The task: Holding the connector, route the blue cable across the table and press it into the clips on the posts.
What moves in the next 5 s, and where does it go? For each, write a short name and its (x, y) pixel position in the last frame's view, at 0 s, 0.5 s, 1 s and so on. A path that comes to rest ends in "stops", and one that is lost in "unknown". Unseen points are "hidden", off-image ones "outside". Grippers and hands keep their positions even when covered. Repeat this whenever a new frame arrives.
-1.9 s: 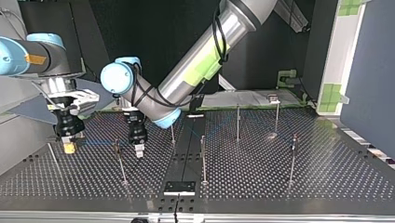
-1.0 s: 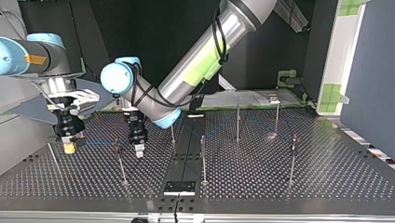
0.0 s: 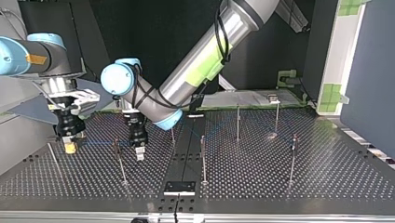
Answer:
robot's left gripper: (142, 156) (140, 149) (131, 117) (146, 116) (133, 107) (136, 108) (144, 107) (158, 100) (169, 89) (174, 81) (183, 73)

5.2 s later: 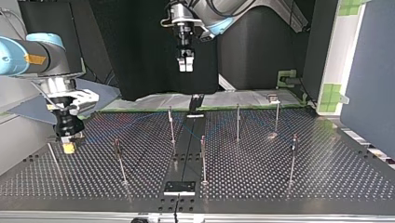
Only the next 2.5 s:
robot's left gripper: (186, 70) (194, 62) (201, 56) stops

